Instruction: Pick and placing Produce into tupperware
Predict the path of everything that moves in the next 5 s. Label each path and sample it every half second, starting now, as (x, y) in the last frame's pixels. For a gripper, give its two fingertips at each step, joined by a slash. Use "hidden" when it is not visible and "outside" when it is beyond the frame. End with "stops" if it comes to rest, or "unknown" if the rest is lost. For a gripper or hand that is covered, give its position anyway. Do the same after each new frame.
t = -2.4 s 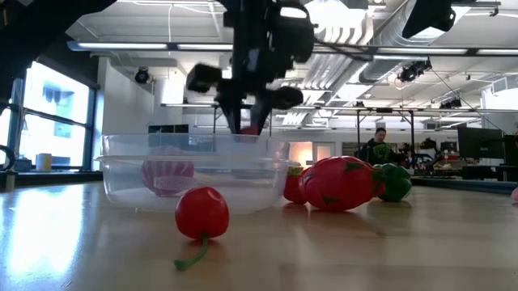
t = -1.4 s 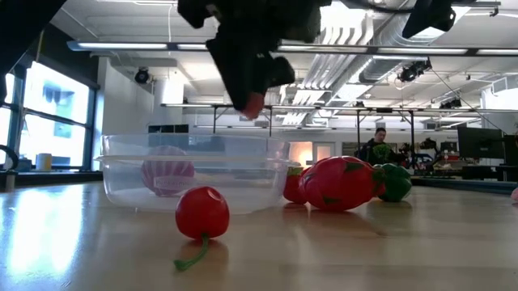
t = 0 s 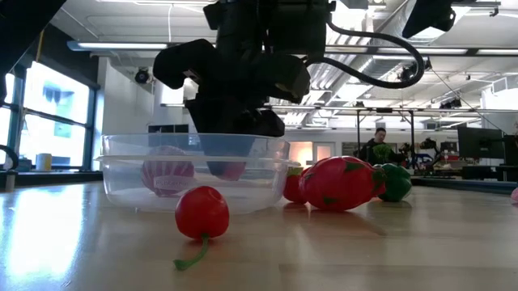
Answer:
pinkish-red oval fruit: (231, 168) (225, 170) (219, 178) (216, 182) stops
robot's left gripper: (232, 180)/(219, 175) (232, 180)/(218, 175) (220, 187)/(202, 180) (232, 168)/(211, 156) (262, 87)/(246, 69) outside (217, 27)/(139, 39) (252, 125)/(163, 129) (262, 184)/(176, 187) (262, 184)/(175, 186) (247, 230)/(157, 229)

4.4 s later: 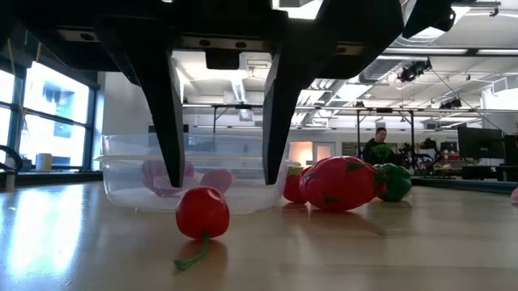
red cherry with green stem: (202, 214) (202, 214) (206, 214) (206, 214) (215, 215) (229, 197) (257, 101) (269, 128) (267, 186) stops
robot's left gripper: (266, 184)/(180, 186) (247, 213)/(156, 212) (258, 238)/(169, 239) (251, 238)/(178, 239) (238, 239)/(190, 240) (249, 239)/(204, 241) (289, 87)/(252, 87) (268, 77)/(254, 75) (264, 98)/(259, 97) (260, 67)/(259, 67) (275, 5)/(275, 4)

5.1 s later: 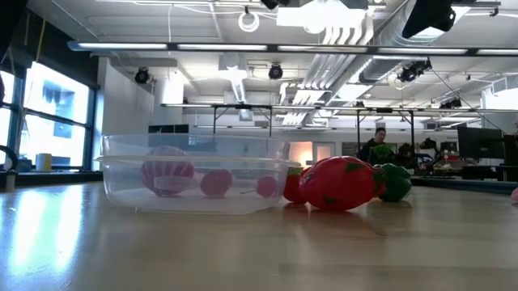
red dragon fruit: (341, 184) (341, 184) (341, 184) (341, 184) (341, 184) (339, 184) (333, 184) (333, 184) (334, 173) (337, 147) (339, 121)
robot's left gripper: outside (229, 12)/(229, 12) (138, 23)/(138, 23) (133, 41)/(132, 41) stops
robot's right gripper: (404, 36)/(404, 38) (403, 36)/(403, 37) (382, 19)/(382, 21) (365, 11)/(362, 18) (398, 50)/(378, 72) (345, 133)/(346, 151) (338, 162)/(342, 180) (328, 155)/(333, 179) (328, 200)/(334, 214) (325, 204)/(331, 213) (338, 176)/(339, 189)

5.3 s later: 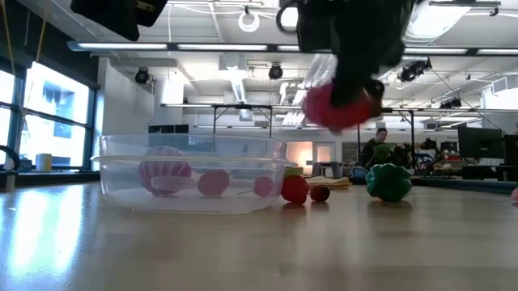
red dragon fruit: (341, 106) (274, 79) (225, 102) (230, 164) (236, 171) (238, 172) (236, 172) (237, 172) stops
robot's right gripper: (332, 106)/(334, 130) (235, 29)/(239, 63) (218, 117)/(217, 138) (229, 184)/(226, 191) (239, 193)/(235, 198) (241, 191)/(236, 196) (251, 99)/(244, 117) (296, 67)/(287, 83) (341, 105)/(333, 122) (341, 145)/(332, 154) (332, 168)/(325, 172)

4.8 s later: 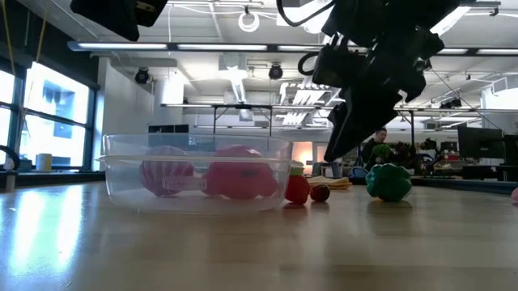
small dark red fruit: (320, 193) (320, 193) (320, 193) (320, 193) (319, 193) (318, 180) (295, 108) (253, 54) (249, 146) hidden hidden
robot's right gripper: (334, 158)/(327, 163) (335, 188)/(328, 191) (324, 201)/(318, 203) (322, 203)/(318, 204) (325, 206)/(321, 207) (321, 202)/(318, 203) (315, 126)/(312, 131) (254, 56)/(252, 63) (252, 154)/(249, 157) (249, 166)/(247, 167) (250, 172)/(247, 173)

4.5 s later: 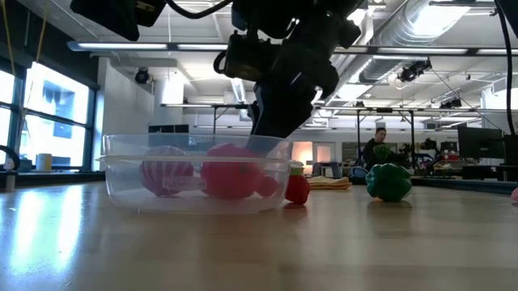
red cherry with green stem: (268, 187) (274, 186) (281, 186) (286, 186) stops
red dragon fruit: (233, 172) (236, 173) (239, 173) (243, 174) stops
red strawberry with green top: (296, 187) (302, 187) (308, 187) (313, 187) stops
clear plastic container: (198, 174) (208, 174) (217, 174) (226, 174) stops
purple striped onion: (167, 171) (173, 172) (180, 173) (186, 173) stops
robot's right gripper: (249, 166)/(247, 167) (250, 172)/(247, 173) (254, 190)/(251, 191) (253, 189)/(248, 190) (264, 114)/(258, 121) (330, 135)/(319, 140) (339, 166)/(326, 168) (340, 186)/(329, 184) (335, 194)/(324, 193) (335, 191)/(318, 191) (324, 205)/(309, 204)

